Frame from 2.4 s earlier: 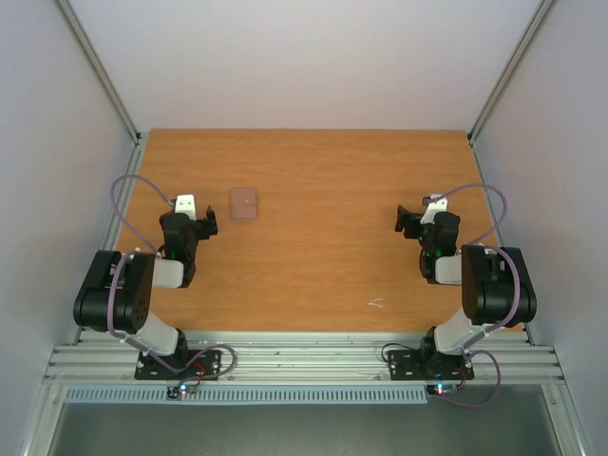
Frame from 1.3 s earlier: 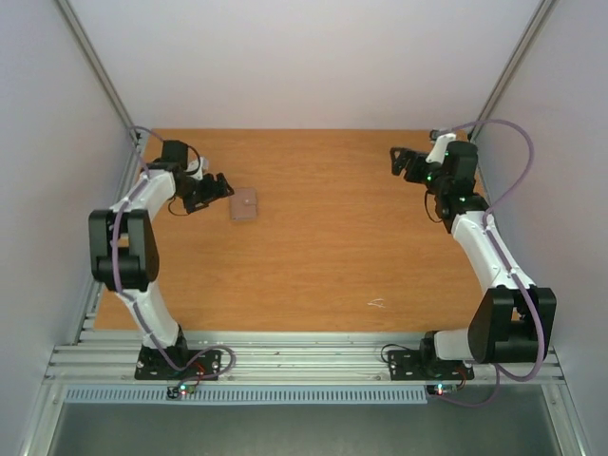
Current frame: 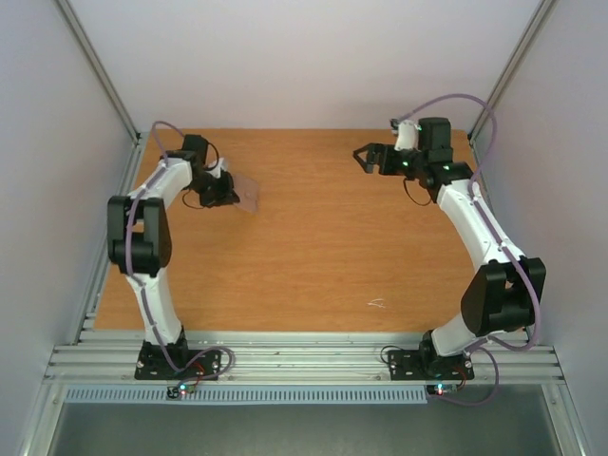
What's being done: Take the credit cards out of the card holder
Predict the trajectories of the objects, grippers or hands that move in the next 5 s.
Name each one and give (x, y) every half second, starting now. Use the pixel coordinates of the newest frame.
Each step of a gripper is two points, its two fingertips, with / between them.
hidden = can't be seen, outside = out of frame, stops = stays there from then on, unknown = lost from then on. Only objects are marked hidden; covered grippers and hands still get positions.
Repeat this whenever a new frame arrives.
pink card holder: (244, 193) (256, 161) (263, 171) (269, 188) (272, 204) (258, 189) (252, 187) (249, 186) (254, 191) (261, 201) (263, 207)
robot's left gripper: (239, 200)/(239, 200) (243, 173)/(243, 174) (253, 188)/(254, 188) (254, 190)/(262, 205) (258, 193)/(262, 204) (249, 185)/(250, 186) (238, 180)/(239, 181) (238, 181)/(239, 181) (239, 182)/(240, 182) (251, 195)/(252, 196) (255, 203)/(256, 205)
robot's right gripper: (352, 158)/(378, 144) (292, 166)/(301, 137) (274, 170)/(274, 149) (276, 174)/(275, 172) (275, 192)/(275, 189) (284, 173)/(289, 159) (252, 194)/(256, 181) (251, 186)/(253, 181) (266, 172)/(266, 172) (294, 182)/(302, 160) (286, 196)/(289, 176)

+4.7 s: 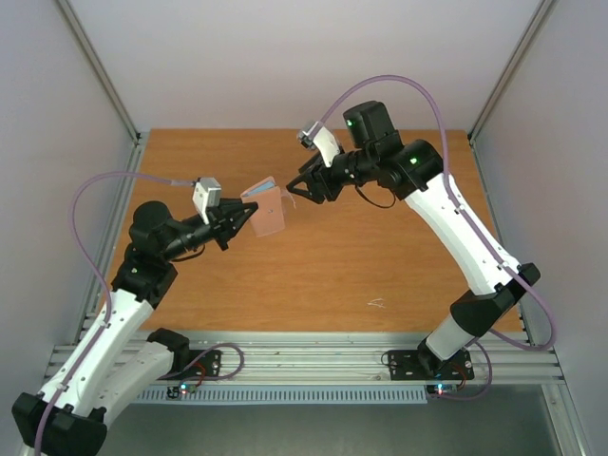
pink card holder: (264, 207) (262, 207) (262, 205) (264, 207) (263, 208) (264, 209) (264, 209) (262, 210) (265, 203) (268, 181) (254, 176)
robot's left gripper: (255, 201)/(256, 203) (250, 199)/(251, 200) (253, 199)/(254, 200) (254, 201)/(255, 202) (253, 200)/(253, 201) (254, 202)/(255, 203) (255, 203)/(255, 205) (255, 205)/(255, 206) (240, 186)/(252, 198) (234, 188)/(257, 201) (239, 191)/(247, 195)
robot's right gripper: (289, 190)/(294, 167) (288, 212)/(294, 174) (288, 219)/(292, 186) (290, 214)/(293, 181) (283, 215)/(283, 185) (288, 210)/(286, 188) (288, 212)/(286, 188) (278, 216)/(276, 203) (274, 206)/(274, 205) (279, 187)/(280, 186) (270, 182)/(270, 182)

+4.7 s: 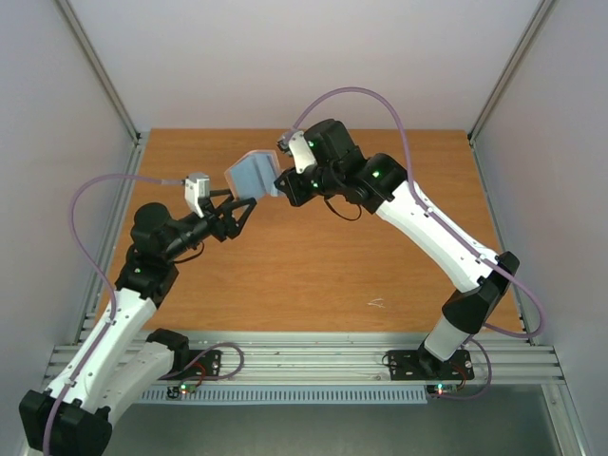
pink card holder: (255, 176) (254, 176) (252, 184) (256, 188) (261, 191) (270, 187) (271, 187) (262, 191) (257, 193) (251, 194) (248, 192)
robot's left gripper: (237, 190)/(255, 200) (236, 188)/(240, 191) (240, 194)/(240, 194) (241, 199)/(242, 199) (237, 192)/(241, 195) (232, 190)/(237, 194) (233, 192)/(241, 199) (250, 195)/(258, 204) (252, 197)/(252, 197) (247, 193)/(247, 194) (245, 192)/(245, 192)
robot's right gripper: (273, 183)/(274, 182) (276, 182)/(277, 181) (269, 200)/(274, 177) (259, 190)/(262, 183) (273, 187)/(274, 186) (279, 184)/(279, 183) (282, 188)/(282, 186) (269, 187)/(269, 186) (266, 195)/(266, 181) (262, 211)/(272, 174) (241, 219)/(257, 178)

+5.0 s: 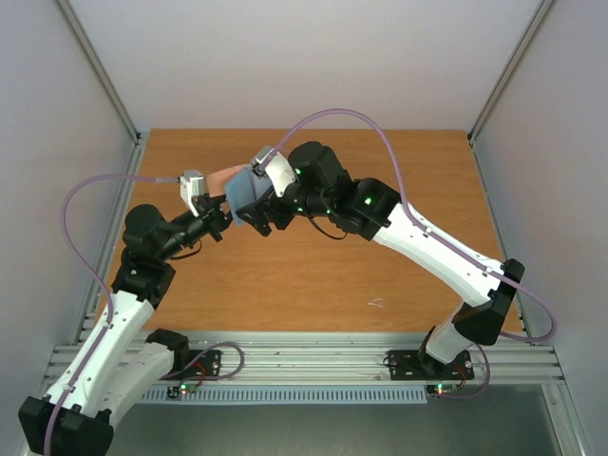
pink card holder: (248, 192) (248, 191) (245, 188) (245, 188) (245, 190) (246, 185) (247, 188) (251, 190) (260, 185) (262, 179) (264, 179)
robot's left gripper: (245, 192)/(245, 192) (245, 192)/(245, 192) (243, 192)/(243, 192) (245, 194)/(245, 195) (246, 194)/(247, 195) (246, 193)/(246, 193) (245, 194)/(245, 194) (245, 196)/(246, 197) (235, 185)/(244, 203) (236, 185)/(243, 196) (239, 189)/(243, 197)
robot's right gripper: (240, 219)/(257, 177) (236, 221)/(249, 178) (250, 201)/(267, 167) (260, 203)/(278, 167) (250, 209)/(268, 169) (272, 194)/(291, 152) (283, 191)/(294, 150) (267, 181)/(267, 179) (279, 173)/(279, 170) stops

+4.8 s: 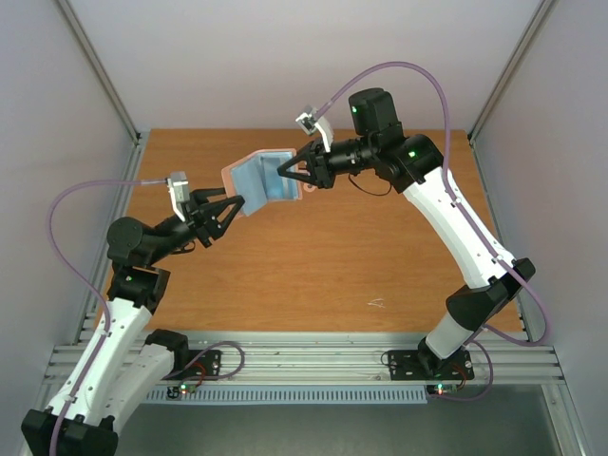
pink card holder: (263, 180) (266, 179) (266, 179) (267, 178) (270, 177) (271, 177) (274, 177) (272, 187) (264, 190) (257, 190) (255, 189)
robot's right gripper: (278, 170)/(278, 168) (281, 170)/(282, 168) (282, 170)/(282, 167) (284, 168)/(284, 166) (285, 170)/(285, 167) (286, 163)/(286, 160) (289, 169)/(289, 167) (288, 178)/(289, 176) (278, 195)/(280, 181) (254, 212)/(270, 175) (247, 206)/(261, 178)

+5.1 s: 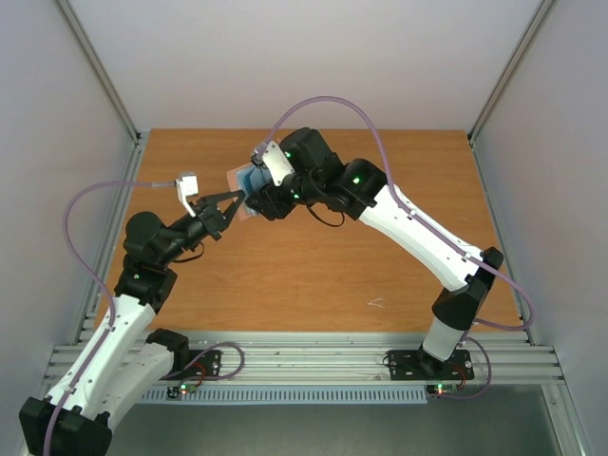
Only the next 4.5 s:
pink card holder: (255, 189) (263, 186) (260, 188) (258, 190) (246, 188) (245, 185) (251, 189) (252, 193) (252, 197) (252, 201)
robot's left gripper: (244, 192)/(244, 192) (244, 193)/(248, 196) (244, 195)/(249, 201) (245, 199)/(245, 199) (231, 202)/(231, 202) (233, 198)/(233, 198) (237, 202)/(237, 202) (218, 187)/(226, 192) (203, 189)/(212, 190) (259, 209)/(262, 214)
robot's right gripper: (249, 204)/(260, 181) (254, 203)/(264, 181) (255, 201)/(262, 179) (263, 210)/(267, 182) (275, 200)/(288, 167) (281, 211)/(288, 178) (279, 201)/(279, 177) (279, 189)/(279, 186) (301, 177)/(303, 175) (266, 200)/(268, 197)

